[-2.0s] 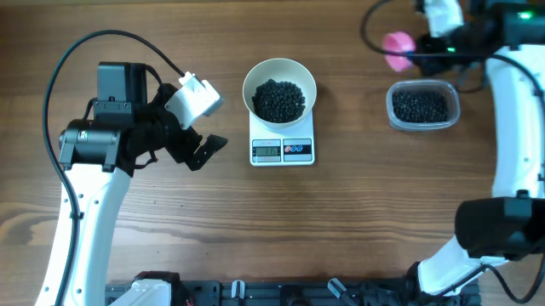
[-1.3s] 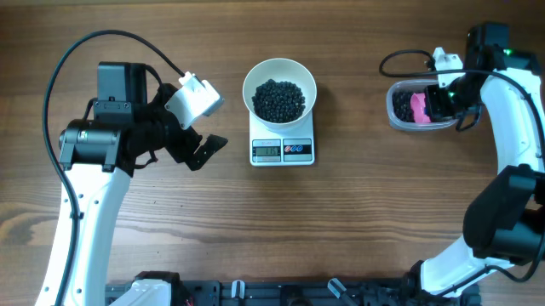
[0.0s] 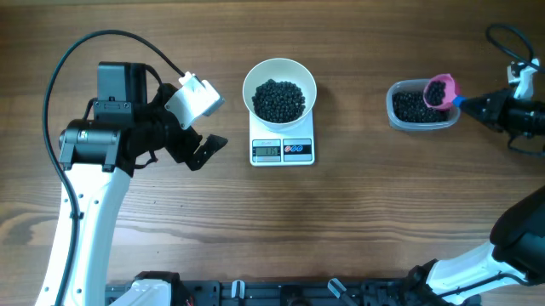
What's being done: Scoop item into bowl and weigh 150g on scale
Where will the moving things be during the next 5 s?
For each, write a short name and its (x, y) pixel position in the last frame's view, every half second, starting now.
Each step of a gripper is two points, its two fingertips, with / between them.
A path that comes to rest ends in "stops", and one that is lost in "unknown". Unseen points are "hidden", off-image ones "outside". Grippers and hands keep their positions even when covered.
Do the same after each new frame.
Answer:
pink scoop with blue handle: (445, 94) (421, 70) (347, 48) (300, 57) (294, 54) (293, 55) (291, 57) (289, 58) (295, 55) (345, 47) (429, 77)
right gripper: (461, 102)/(459, 105) (439, 81)/(438, 84) (368, 58)/(368, 60) (318, 64)/(318, 67) (309, 64)/(307, 67) (310, 65)/(308, 68) (311, 66)/(309, 70) (310, 66)/(308, 71) (315, 63)/(314, 68) (359, 56)/(358, 60) (435, 82)/(434, 86)

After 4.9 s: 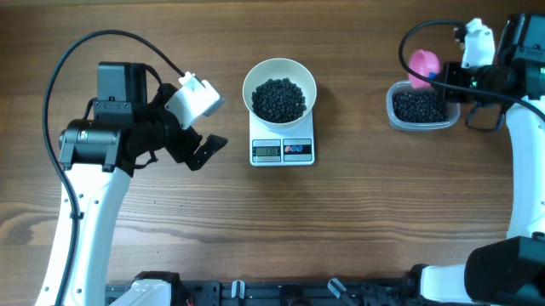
pink scoop with blue handle: (427, 70) (437, 105) (419, 105) (415, 105) (426, 97) (389, 75) (324, 64) (299, 65) (293, 70) (288, 75) (287, 78)
right gripper: (434, 76)/(433, 81) (439, 104)/(439, 109) (423, 106)/(423, 111) (420, 107)/(420, 111) (440, 104)/(439, 107) (408, 85)/(408, 88) (343, 72)/(343, 75) (313, 72)/(312, 76) (305, 76)/(304, 80) (300, 80)/(298, 83) (300, 82)/(299, 86)

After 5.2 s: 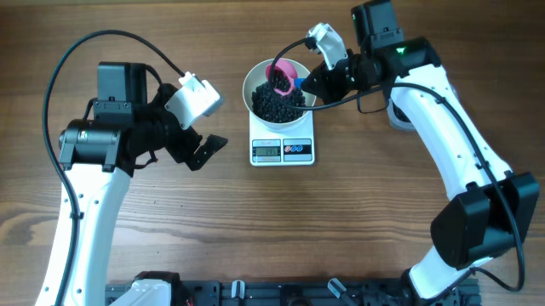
pink scoop with blue handle: (287, 78) (286, 78) (286, 77) (286, 77) (289, 74) (298, 65) (306, 56) (312, 50) (320, 48) (305, 50) (297, 51)
right gripper: (301, 82)/(301, 86) (301, 81)/(300, 85) (301, 81)/(300, 84) (301, 81)/(300, 84) (305, 78)/(304, 81) (315, 70)/(315, 74) (326, 63)/(326, 66) (333, 59)/(333, 62) (339, 56)/(338, 59) (325, 58)/(324, 62) (318, 59)/(318, 63)

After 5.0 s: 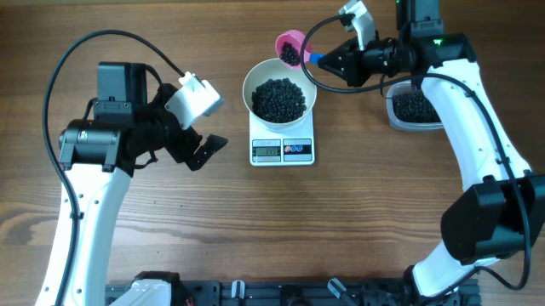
pink scoop with blue handle: (297, 51) (295, 56) (292, 58) (290, 51) (291, 47) (308, 33) (348, 33) (393, 47) (414, 68) (435, 88) hidden
right gripper: (318, 59)/(318, 63) (315, 63)/(314, 67) (312, 65)/(310, 68) (309, 59)/(308, 62) (311, 56)/(310, 59) (329, 43)/(328, 46) (368, 43)/(367, 46) (409, 57)/(408, 60) (424, 74)/(423, 78) (438, 90)/(438, 95) (439, 99)/(439, 104)

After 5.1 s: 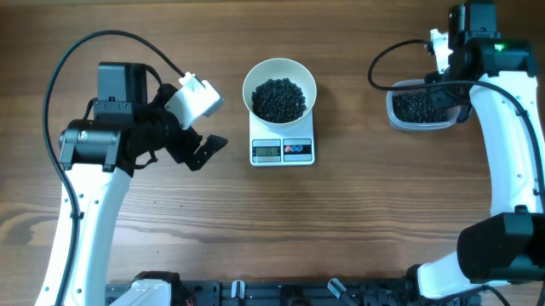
pink scoop with blue handle: hidden (384, 23) (303, 51) (276, 68) (284, 76) (283, 81) (278, 83) (271, 84) (274, 77) (292, 62) (378, 61)
right gripper: (439, 100)/(439, 105) (392, 31)/(392, 35) (315, 56)/(314, 60) (286, 68)/(286, 72) (290, 71)/(290, 76) (288, 75)/(289, 79) (284, 80)/(285, 84) (283, 81)/(283, 85) (290, 76)/(290, 80) (307, 62)/(307, 65) (396, 64)/(396, 68)

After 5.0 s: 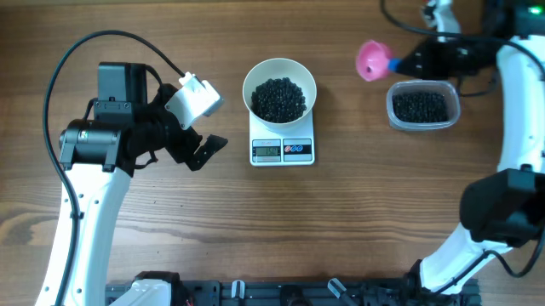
pink scoop with blue handle: (378, 61) (454, 89) (452, 92) (441, 89) (423, 100) (418, 108) (417, 114) stops
right gripper: (396, 64)/(396, 68) (462, 88)/(462, 93) (446, 87)/(446, 92) (445, 85)/(444, 89) (429, 94)/(429, 99) (430, 97)/(446, 118) (438, 94)/(472, 129) (457, 96)/(482, 124) (475, 99)/(492, 119) (446, 126)/(487, 142) (421, 144)/(463, 157)

